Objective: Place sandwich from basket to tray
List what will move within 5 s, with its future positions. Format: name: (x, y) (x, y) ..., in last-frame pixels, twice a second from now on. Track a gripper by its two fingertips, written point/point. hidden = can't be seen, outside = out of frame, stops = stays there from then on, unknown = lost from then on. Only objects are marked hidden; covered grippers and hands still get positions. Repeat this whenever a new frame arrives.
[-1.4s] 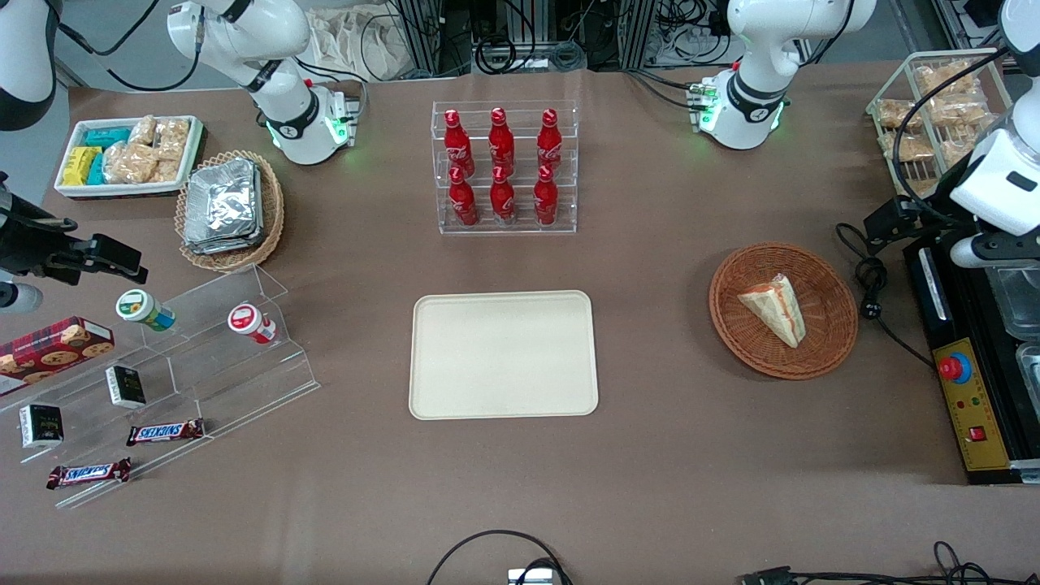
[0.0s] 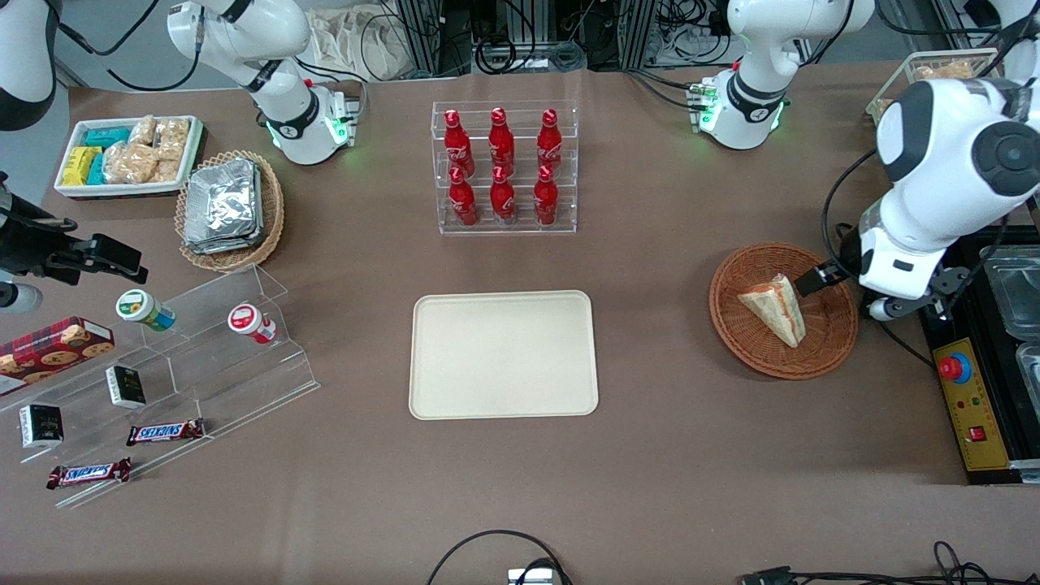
triangular sandwich: (775, 309) (775, 309) (775, 309) (775, 309) (775, 309) (775, 309) (775, 309) (775, 310) (775, 312) (734, 317) (680, 321)
gripper: (804, 291)/(851, 269) (782, 292)/(821, 268) (774, 294)/(807, 269) (769, 294)/(799, 268) (765, 300)/(795, 274) (760, 305)/(787, 281) (766, 299)/(774, 292) (767, 297)/(774, 292) (770, 290)/(779, 286) (729, 292)/(740, 290) (677, 290)/(688, 291)

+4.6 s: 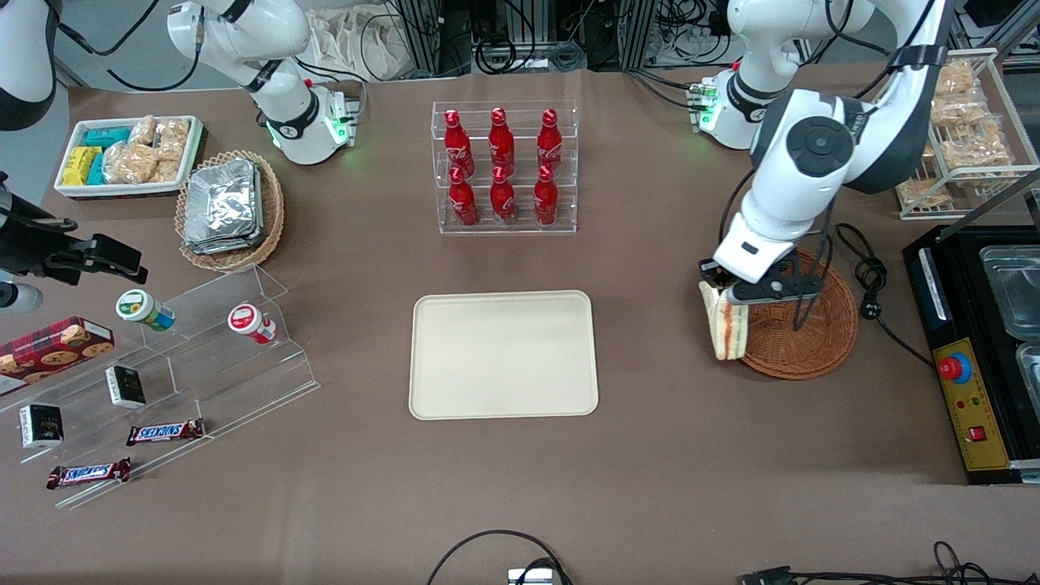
triangular sandwich: (725, 318) (667, 323) (611, 333) (573, 344) (564, 343) stops
gripper: (720, 292)/(731, 291) (666, 291)/(677, 292) (609, 304)/(619, 304) (572, 319)/(581, 319) (561, 320)/(570, 320) (557, 319)/(573, 319) (554, 327)/(581, 325) (552, 348)/(598, 338) (600, 374)/(650, 353) (719, 371)/(775, 348) (814, 353)/(877, 335)

